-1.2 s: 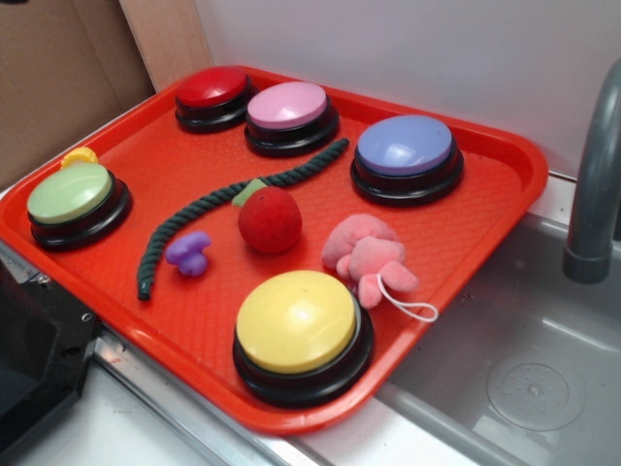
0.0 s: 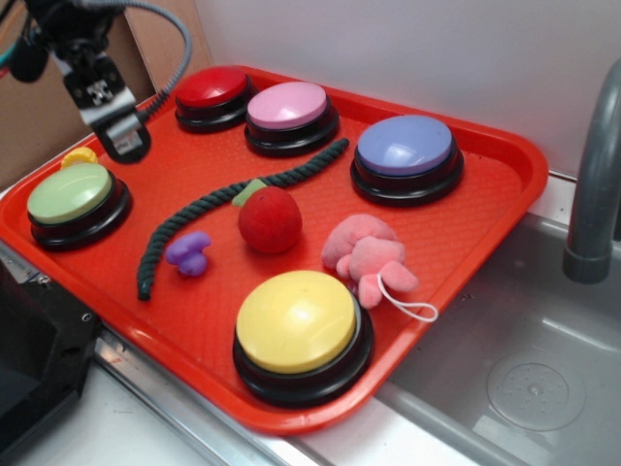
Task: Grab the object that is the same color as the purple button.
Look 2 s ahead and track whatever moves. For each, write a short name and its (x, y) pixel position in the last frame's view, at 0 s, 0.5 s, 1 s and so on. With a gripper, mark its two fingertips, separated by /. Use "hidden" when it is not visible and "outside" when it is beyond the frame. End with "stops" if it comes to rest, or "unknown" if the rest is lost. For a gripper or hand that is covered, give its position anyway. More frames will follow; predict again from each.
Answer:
small purple toy: (189, 253) (189, 253) (178, 255) (170, 257) (158, 257)
robot's right gripper: (117, 104)/(143, 138) (175, 159)/(189, 203) (197, 203)/(208, 250) (213, 233)/(221, 281) (198, 244)/(202, 267)

